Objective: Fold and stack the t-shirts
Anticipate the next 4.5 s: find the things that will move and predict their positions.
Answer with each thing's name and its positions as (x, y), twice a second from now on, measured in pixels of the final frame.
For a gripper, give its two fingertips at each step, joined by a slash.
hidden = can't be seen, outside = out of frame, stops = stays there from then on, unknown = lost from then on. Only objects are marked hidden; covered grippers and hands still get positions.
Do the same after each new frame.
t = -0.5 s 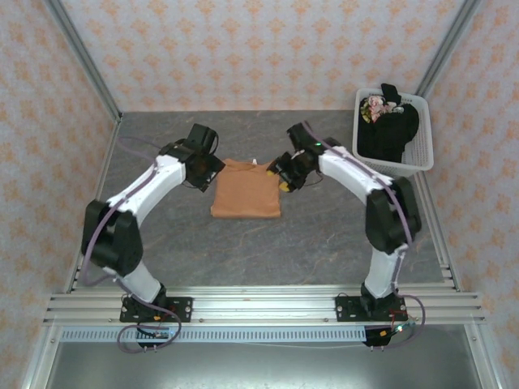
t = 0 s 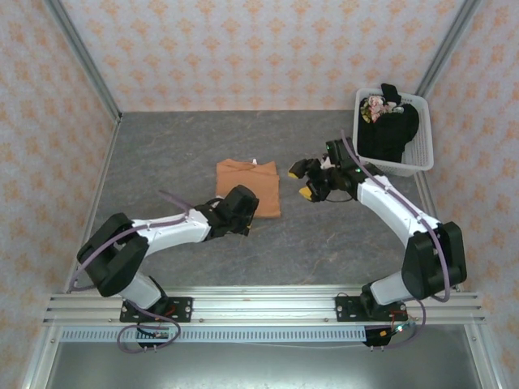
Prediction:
folded orange-brown t-shirt: (247, 190) (219, 172) (192, 154) (166, 138) stops
robot's left gripper: (248, 221)/(254, 204) (251, 212)/(251, 210) (206, 178)/(206, 178) (168, 155)/(168, 155) (159, 164)/(164, 154) (141, 158)/(154, 132) (124, 183)/(144, 155) (134, 203)/(164, 191) (150, 193)/(178, 187) (148, 188)/(176, 182)
robot's right gripper: (290, 175)/(300, 190) (292, 177)/(301, 192) (293, 178)/(302, 193) (294, 179)/(304, 193) (292, 165)/(301, 180) (302, 148)/(316, 168) (321, 138)/(340, 158) (356, 186)/(386, 196) (366, 195)/(394, 206) (362, 180)/(389, 191)

